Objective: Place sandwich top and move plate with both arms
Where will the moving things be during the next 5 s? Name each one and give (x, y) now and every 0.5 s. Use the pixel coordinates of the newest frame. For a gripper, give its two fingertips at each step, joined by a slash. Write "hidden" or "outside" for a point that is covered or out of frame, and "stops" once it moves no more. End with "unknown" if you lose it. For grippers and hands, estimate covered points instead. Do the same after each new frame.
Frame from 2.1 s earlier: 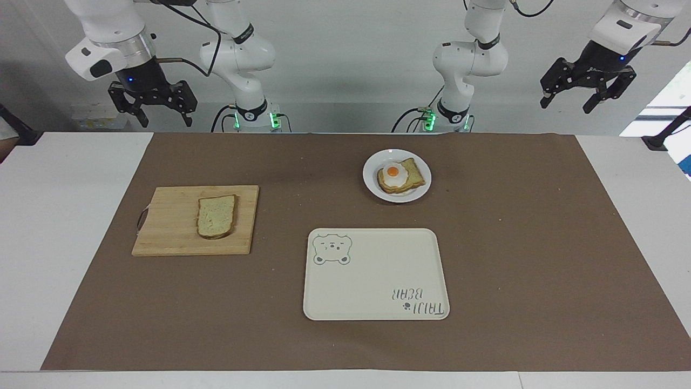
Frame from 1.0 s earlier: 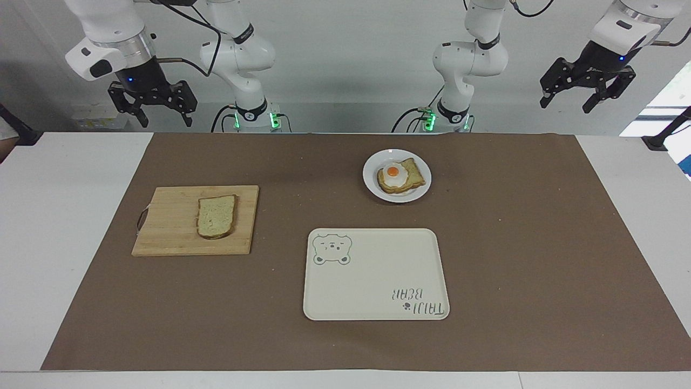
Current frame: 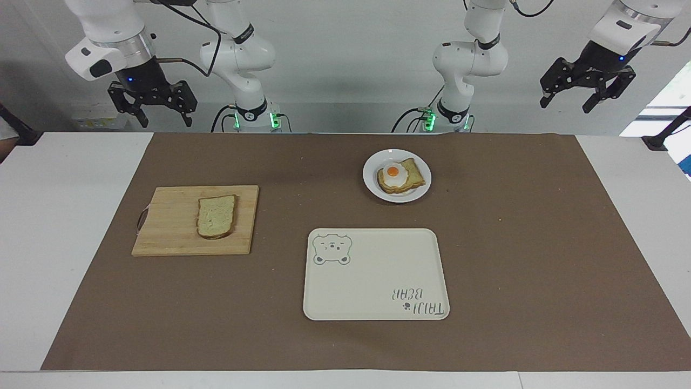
robot's right gripper: (147, 124)/(188, 124) (146, 124)/(187, 124) (146, 124)/(187, 124) (146, 124)/(187, 124) (146, 125)/(187, 124) (145, 125)/(186, 125) (147, 127)/(187, 127) (163, 158)/(200, 156) (178, 189)/(212, 185) (185, 207)/(216, 203) (184, 215)/(214, 209)

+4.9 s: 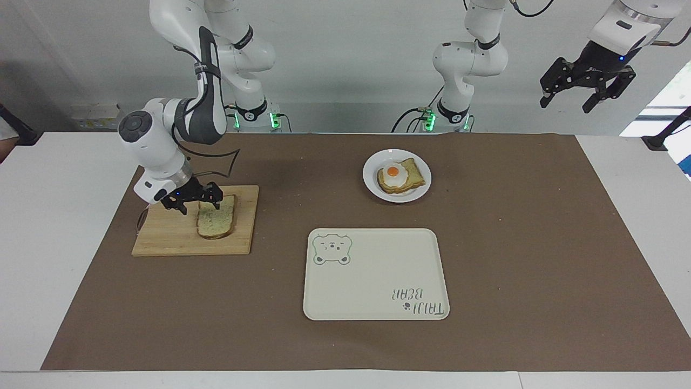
plain bread slice: (216, 216) (216, 216) (216, 216) (216, 216) (217, 216) (220, 215) (222, 206) (259, 197) (298, 180) (335, 167) (363, 161)
robot's right gripper: (184, 214)/(213, 209) (191, 217)/(219, 212) (201, 217)/(216, 214) (203, 217)/(214, 215) (205, 216)/(207, 216) (204, 214)/(206, 213) (202, 202)/(204, 201) (243, 196)/(245, 195) (282, 181)/(283, 180) (331, 162)/(333, 161) (365, 157)/(366, 156)

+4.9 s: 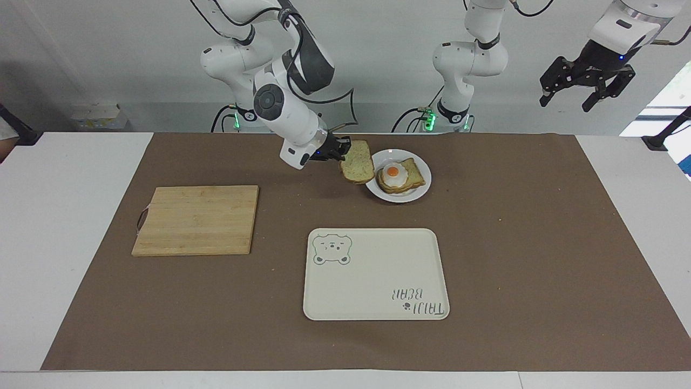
plain bread slice: (356, 161) (379, 161) (393, 176) stops
robot's left gripper: (545, 103)/(584, 108) (544, 103)/(584, 108) (544, 103)/(583, 108) (542, 103)/(581, 107) (540, 102)/(579, 107) (544, 102)/(583, 106) (531, 101)/(569, 108) (495, 94)/(530, 105) (475, 118)/(504, 129) (464, 151)/(488, 160) (460, 156)/(479, 168)
robot's right gripper: (356, 156)/(358, 156) (377, 167)/(379, 166) (380, 173)/(382, 173) (375, 175)/(384, 173) (347, 191)/(375, 185) (303, 212)/(334, 208) (259, 199)/(291, 199) (213, 171)/(246, 174) (170, 153)/(206, 155) (148, 126)/(186, 129) (150, 126)/(189, 127)

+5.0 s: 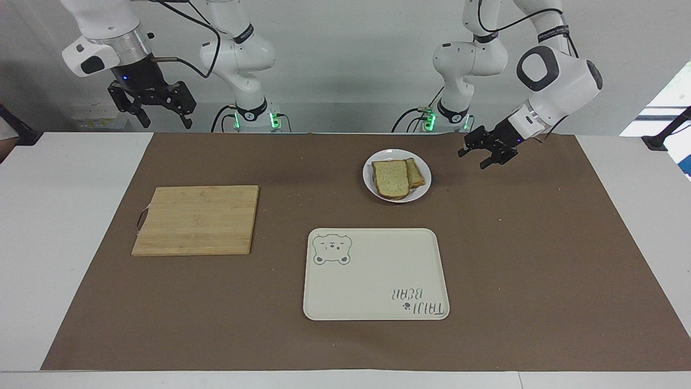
plain bread slice: (391, 179) (391, 179) (391, 179) (391, 179) (391, 179) (391, 179) (388, 179) (393, 179) (396, 189) (384, 222) (371, 276)
white round plate: (396, 176) (396, 176) (396, 176) (396, 176) (396, 176) (396, 176) (394, 175) (398, 175) (402, 185) (393, 218) (381, 269)
toast with fried egg: (401, 176) (401, 176) (401, 176) (401, 176) (401, 176) (401, 176) (398, 175) (402, 175) (407, 185) (397, 216) (387, 267)
robot's left gripper: (460, 156)/(479, 167) (451, 163)/(461, 174) (441, 168)/(447, 177) (434, 170)/(440, 179) (427, 173)/(432, 180) (425, 176)/(426, 177) (424, 174)/(424, 175) (427, 172)/(427, 173) (436, 193)/(436, 194) (415, 239)/(415, 240) (417, 264)/(418, 264)

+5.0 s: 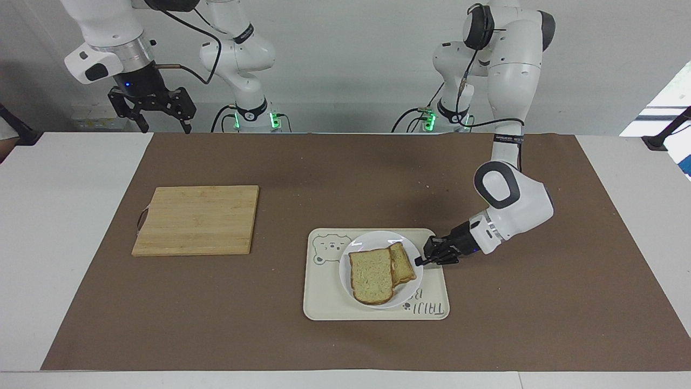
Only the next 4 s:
robot's left gripper: (417, 264)/(418, 264) (425, 257)/(437, 264) (457, 218)/(486, 231) (530, 164)/(566, 174) (569, 123)/(610, 129) (580, 110)/(622, 113) (572, 100)/(612, 104) (564, 98)/(604, 103) (557, 98)/(597, 102)

